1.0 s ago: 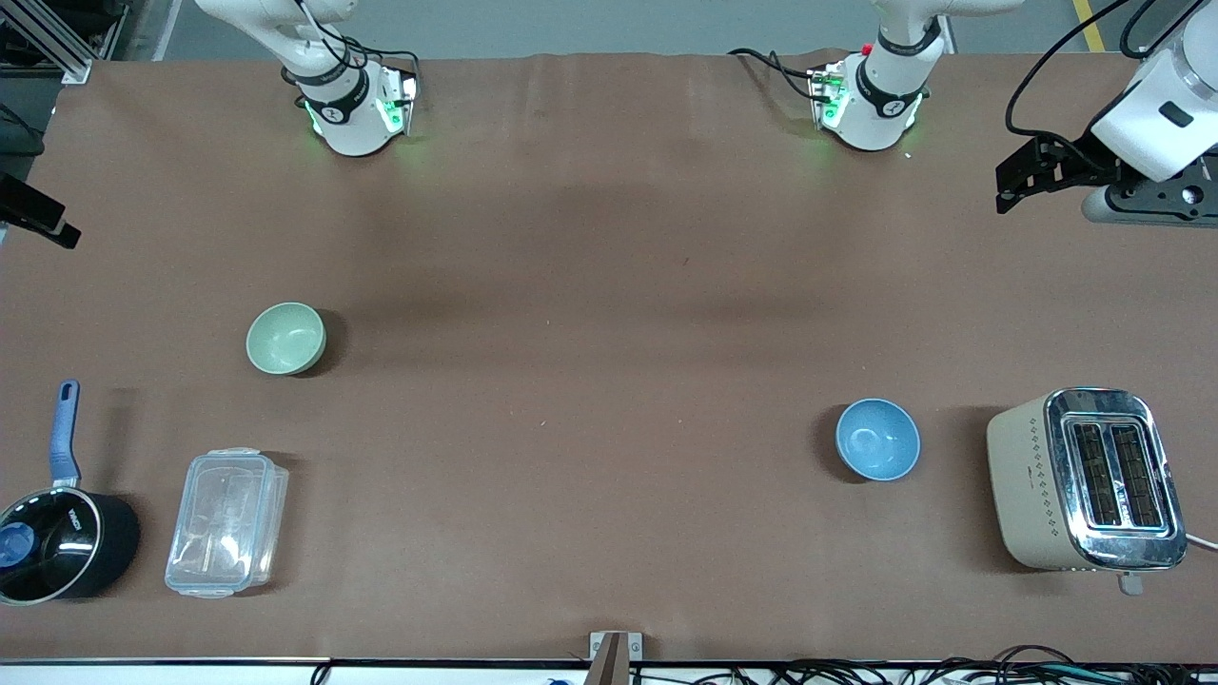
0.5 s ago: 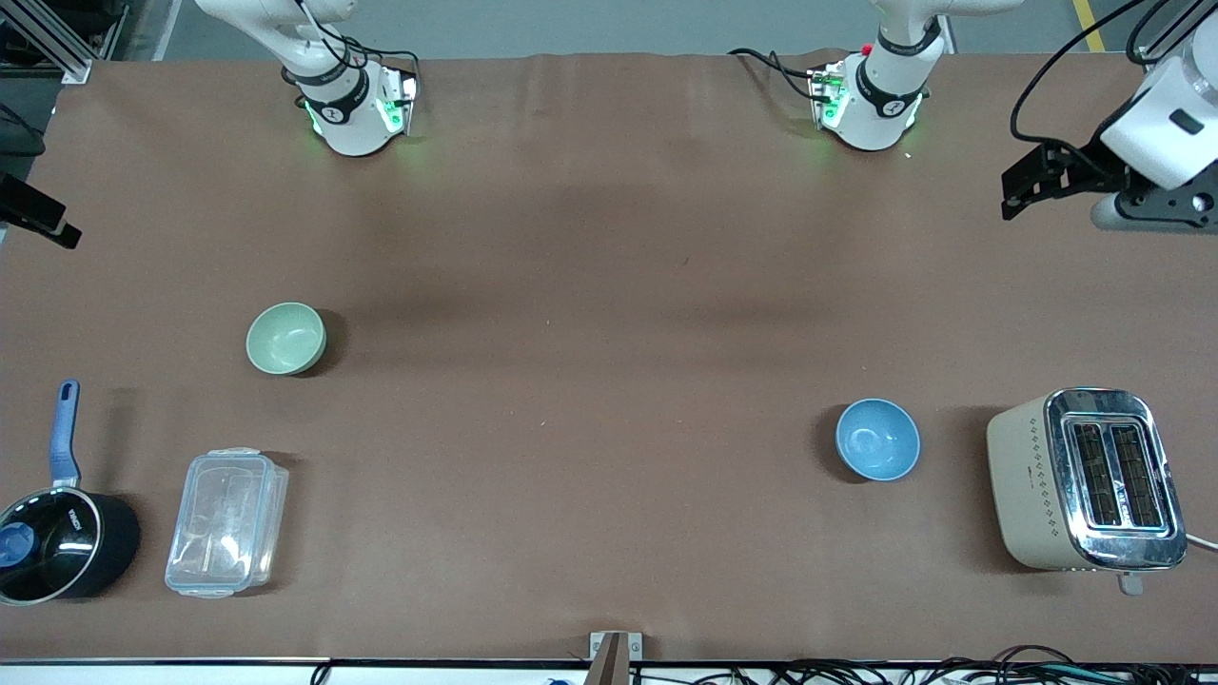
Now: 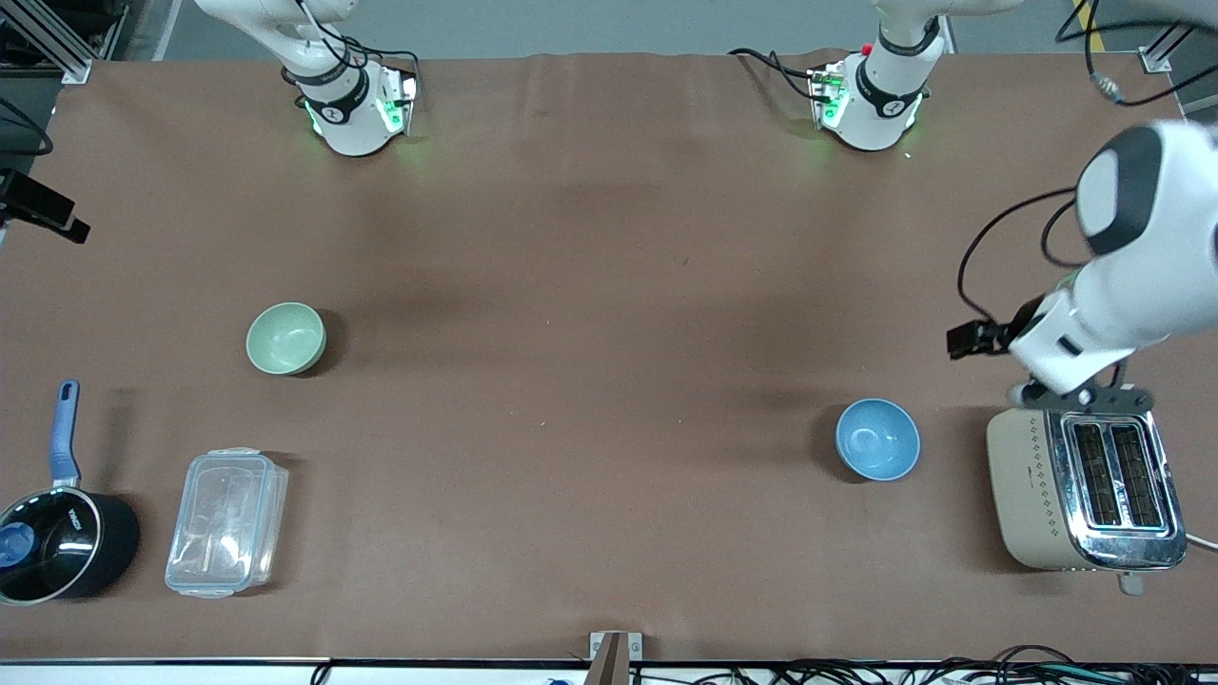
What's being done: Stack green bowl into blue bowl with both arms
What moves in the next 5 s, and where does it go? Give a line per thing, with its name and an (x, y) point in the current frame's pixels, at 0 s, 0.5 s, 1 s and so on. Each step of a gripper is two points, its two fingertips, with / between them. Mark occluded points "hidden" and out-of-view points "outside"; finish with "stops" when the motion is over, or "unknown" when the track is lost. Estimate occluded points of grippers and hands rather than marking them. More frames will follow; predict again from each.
green bowl: (285, 339) (285, 339) (285, 339) (285, 339) (296, 337) (284, 339) (366, 344) (453, 349) (514, 353) (570, 345) (606, 351)
blue bowl: (877, 440) (877, 440) (877, 440) (875, 440) (834, 445) (697, 391) (661, 378) (629, 368) (609, 362) stops
robot's left gripper: (953, 356)/(1021, 360) (904, 425)/(959, 427) (904, 438)/(924, 439) (904, 445)/(912, 446) (873, 454)/(876, 454) (737, 401)/(740, 401) (650, 357)/(652, 357) (644, 360)/(646, 360) (642, 369)/(655, 371) (707, 412)/(764, 411) (913, 373)/(990, 375)
robot's right gripper: (8, 228)/(86, 237) (148, 315)/(207, 323) (208, 329)/(257, 334) (246, 341)/(272, 344) (264, 338)/(267, 338) (246, 338)/(249, 339) (314, 340)/(317, 341) (428, 339)/(431, 339) (473, 349)/(476, 350) (532, 336)/(535, 337) (571, 341)/(573, 341)

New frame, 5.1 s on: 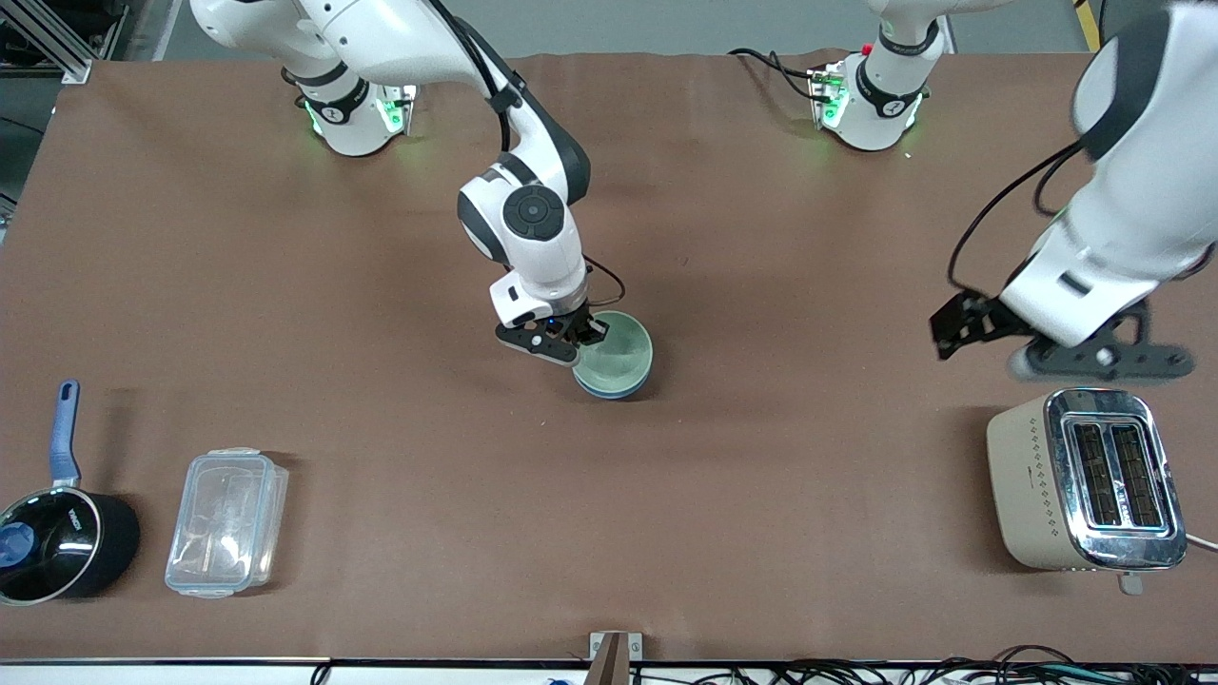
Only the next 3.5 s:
robot's left gripper: (943, 352)/(1025, 355) (982, 272)/(1073, 276) (1022, 226)/(1111, 230) (1026, 215)/(1114, 218) stops
robot's right gripper: (574, 342)/(577, 343) (575, 343)/(579, 344) (565, 343)/(587, 351) (444, 349)/(495, 376) (220, 328)/(279, 357) outside/(63, 251) outside/(49, 238) outside/(70, 239)

